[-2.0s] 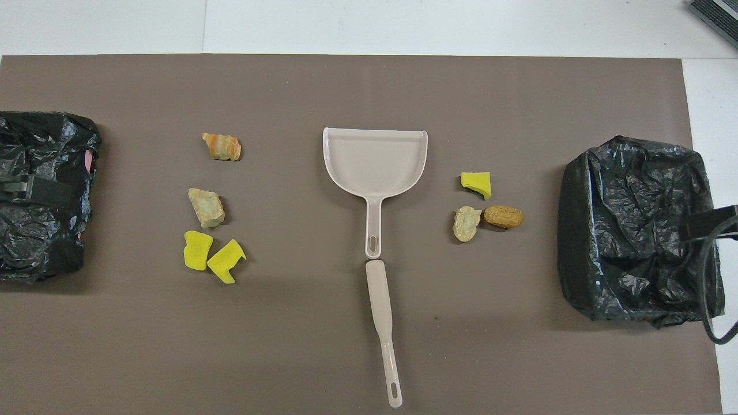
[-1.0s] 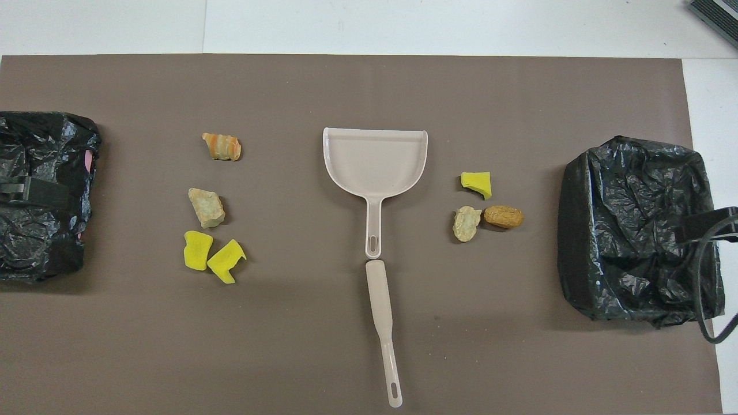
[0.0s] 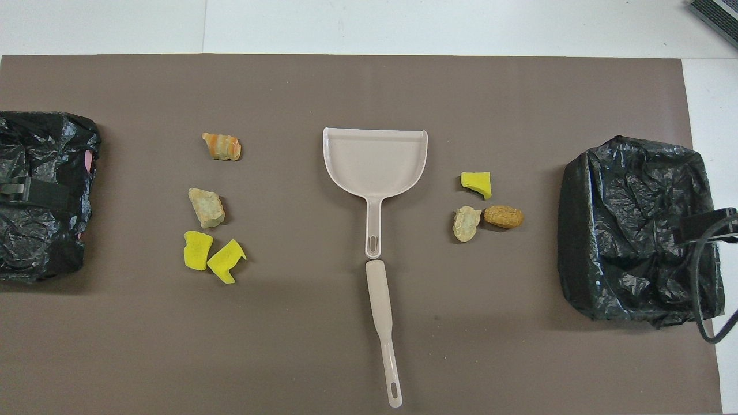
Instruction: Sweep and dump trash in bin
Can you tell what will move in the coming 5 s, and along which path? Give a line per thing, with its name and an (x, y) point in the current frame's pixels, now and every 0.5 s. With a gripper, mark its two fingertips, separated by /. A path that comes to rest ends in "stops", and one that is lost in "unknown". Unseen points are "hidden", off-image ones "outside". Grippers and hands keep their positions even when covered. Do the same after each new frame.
beige dustpan: (375, 173) (375, 173) (375, 173) (375, 173) (375, 173) (375, 173) (380, 172) (386, 163) (407, 143) (438, 138) (439, 149)
robot's left gripper: (64, 204)/outside (68, 207)/outside (119, 202)/(60, 200) (161, 208)/(109, 204) (192, 223)/(144, 217) (257, 254)/(213, 246) (336, 299)/(292, 292) (386, 329)/(342, 324) (409, 348)/(365, 344) (415, 352)/(375, 352) (400, 356)/(378, 356)
robot's right gripper: outside/(679, 237) (666, 191)/(605, 194) (560, 167)/(509, 166) (464, 188)/(420, 181) (413, 205)/(370, 199) (403, 217)/(361, 213) (386, 221)/(371, 220) (397, 215)/(383, 215) (448, 185)/(435, 190) (489, 174)/(479, 183) (500, 169)/(495, 182)

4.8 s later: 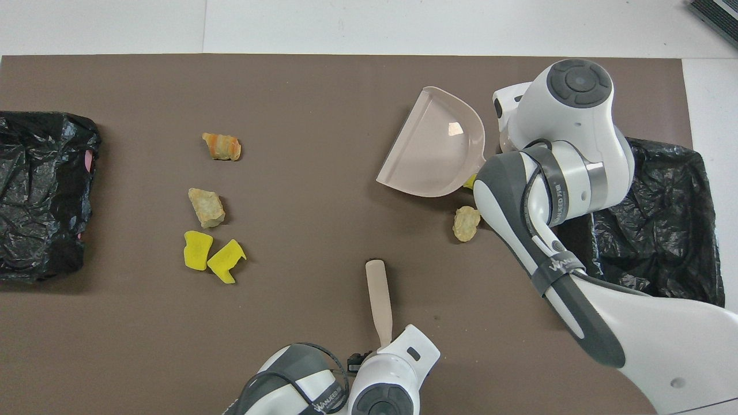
beige dustpan: (441, 146) (436, 154) (431, 158) (415, 169) (399, 180) (387, 187) (384, 189) (382, 199) (379, 212) (376, 220) (371, 226)
beige hand brush: (383, 327) (386, 324) (358, 293) (277, 228) (203, 172) (175, 153) (212, 190) (231, 217) (201, 226) (161, 251) (172, 272)
orange-striped bread piece: (223, 146) (223, 146) (223, 146) (223, 146) (223, 146) (229, 150) (263, 184) (285, 222) (287, 234) stops
pale bread chunk: (206, 207) (206, 207) (206, 207) (206, 207) (206, 207) (206, 207) hidden (217, 224) (218, 223) (219, 221) (225, 219)
robot's left gripper: (408, 356)/(373, 356) (395, 352)/(382, 352) (367, 319)/(354, 321) (281, 248)/(268, 249) (195, 199)/(182, 197) (160, 179)/(149, 173) (189, 206)/(183, 196) (211, 251)/(206, 241) (176, 242)/(165, 234) (160, 284)/(145, 285) (182, 295)/(169, 298)
robot's right gripper: (501, 169)/(495, 182) (500, 169)/(494, 182) (495, 172)/(490, 185) (477, 180)/(473, 193) (458, 187)/(454, 201) (447, 192)/(444, 206) (446, 192)/(443, 206) (443, 199)/(440, 213) (440, 205)/(439, 219) (434, 209)/(434, 223) (430, 212)/(430, 226)

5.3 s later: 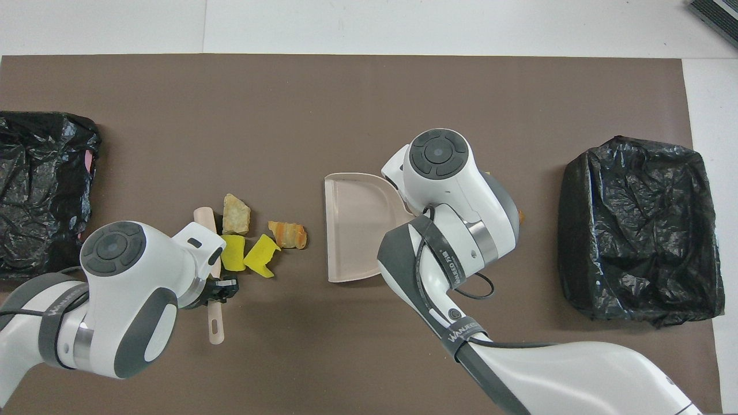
beige dustpan: (371, 226) (371, 226) (375, 226) (374, 226) (374, 226) (376, 225) (376, 224) (391, 207) (452, 175) (558, 161) (646, 170)
beige hand brush: (210, 272) (275, 266) (341, 275) (337, 262) (307, 263) (333, 281) (322, 267) (283, 261) (310, 300) (344, 337) (351, 352)
orange-striped bread piece: (287, 234) (313, 226) (365, 200) (372, 207) (373, 206) (375, 202) (375, 201) (391, 184) (456, 153) (563, 141) (658, 154)
pale bread chunk: (235, 214) (287, 206) (336, 234) (338, 232) (342, 231) (356, 229) (357, 231) (368, 214) (425, 183) (527, 169) (618, 177)
yellow-green sponge piece: (233, 252) (296, 256) hidden hidden (350, 259) (367, 255) (371, 252) (386, 237) (443, 211) (546, 201) (635, 211)
yellow-green sponge piece: (262, 255) (313, 271) (361, 262) (368, 265) (372, 263) (385, 253) (391, 245) (408, 227) (471, 202) (577, 195) (667, 207)
robot's left gripper: (225, 296)/(212, 299) (289, 290)/(277, 292) (352, 304)/(340, 304) (349, 288)/(336, 289) (308, 292)/(296, 293) (350, 314)/(338, 313) (332, 292)/(320, 292) (284, 287)/(271, 289) (314, 324)/(301, 325) (359, 378)/(346, 379) (363, 385)/(350, 387)
robot's right gripper: (430, 212)/(430, 226) (430, 212)/(431, 226) (432, 212)/(433, 226) (431, 212)/(432, 226) (431, 212)/(432, 226) (434, 211)/(434, 225) (434, 211)/(434, 225) (451, 200)/(451, 214) (520, 181)/(517, 196) (641, 181)/(636, 198) outside

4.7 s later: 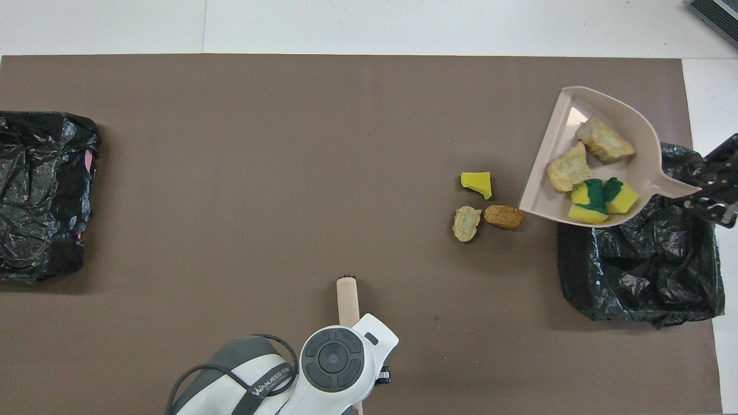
beige dustpan: (601, 160) (671, 176) (704, 194) (704, 201) (708, 202) (720, 194) (735, 179) (737, 173) (730, 173) (695, 168) (583, 151)
orange-striped bread piece: (605, 141) (687, 162) (724, 183) (699, 190) (661, 187) (656, 190) (657, 189) (657, 192) (659, 197) hidden hidden
pale bread chunk: (568, 168) (645, 182) (679, 196) (653, 201) (621, 193) (616, 190) (616, 190) (616, 190) (616, 190) (616, 190) hidden
yellow-green sponge piece: (588, 202) (662, 216) (691, 229) (676, 231) (663, 227) (673, 225) (685, 215) (695, 221) (676, 235) (660, 244) hidden
yellow-green sponge piece: (619, 196) (694, 214) (725, 229) (708, 229) (696, 222) (699, 216) (705, 199) (692, 202) (686, 230) (685, 252) hidden
robot's left gripper: (362, 380)/(349, 381) (363, 388)/(350, 390) (371, 377)/(341, 383) (346, 313)/(300, 323) (276, 239)/(228, 244) (174, 217)/(124, 213) (125, 205)/(67, 204) (112, 203)/(52, 206) stops
robot's right gripper: (691, 186)/(686, 203) outside outside outside outside outside outside outside outside outside (668, 179)/(654, 195)

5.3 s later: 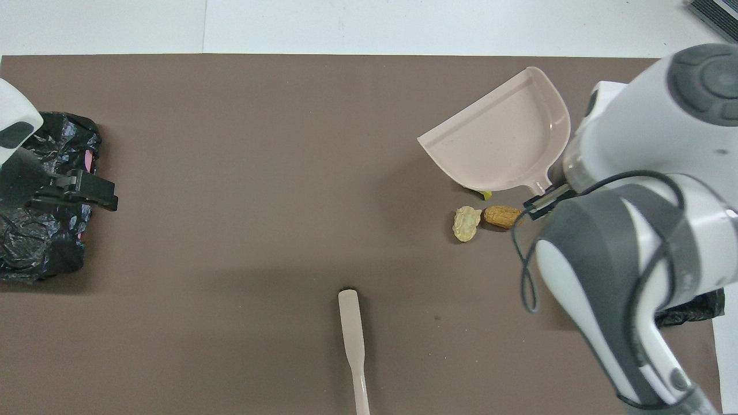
beige dustpan: (505, 139) (411, 154) (356, 166) (333, 172) stops
robot's left gripper: (111, 203)/(50, 206) (111, 203)/(50, 206) (111, 203)/(50, 206) (111, 203)/(50, 206) (111, 203)/(50, 206) (111, 203)/(50, 206) (111, 203)/(50, 206) (112, 200)/(52, 203) (161, 156)/(104, 156) (279, 178)/(232, 176) (345, 203)/(301, 199)
robot's right gripper: (560, 198)/(543, 207) (436, 212)/(420, 213) (362, 218)/(347, 219) (344, 226)/(330, 226) (351, 220)/(319, 222) (369, 235)/(322, 238) (381, 319)/(331, 325) (388, 371)/(340, 376) (388, 397)/(342, 403) (381, 408)/(344, 414) (365, 407)/(352, 408)

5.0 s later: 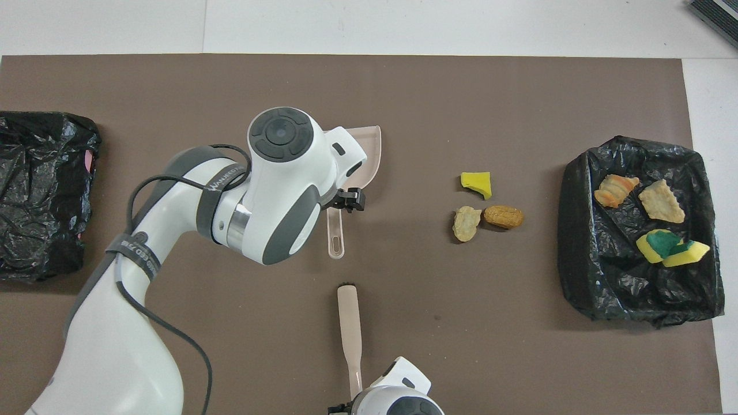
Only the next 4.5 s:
beige dustpan: (330, 173) (336, 173) (345, 172) (326, 168) (319, 178) (319, 199) (340, 220) (353, 231) stops
beige hand brush: (353, 353) (387, 341) (477, 301) (551, 249) (535, 242) (490, 245) (495, 237) (517, 238) (469, 252) (408, 273)
small yellow sponge wedge: (477, 183) (477, 183) (477, 183) (477, 183) (477, 183) (460, 178) (445, 173) (446, 173) (442, 175) (440, 176)
small pale bread piece: (466, 224) (466, 224) (466, 224) (466, 224) (463, 223) (448, 228) (441, 230) (443, 227) (431, 238) (379, 260)
brown nugget: (503, 217) (503, 217) (503, 217) (503, 217) (496, 217) (462, 212) (449, 208) (455, 207) (433, 213) (362, 233)
robot's left gripper: (349, 207)/(305, 203) (358, 225)/(319, 221) (343, 225)/(327, 224) (299, 215)/(283, 211) (272, 220)/(260, 210) (244, 218)/(239, 204) (280, 240)/(277, 225) (288, 245)/(286, 230) (286, 250)/(283, 235) (286, 250)/(284, 236)
robot's right gripper: (364, 406)/(352, 407) (394, 398)/(381, 398) (496, 353)/(482, 352) (581, 294)/(567, 295) (559, 284)/(547, 287) (490, 295)/(478, 296) (507, 281)/(494, 281) (538, 285)/(525, 287) (485, 296)/(473, 298) (419, 324)/(407, 325)

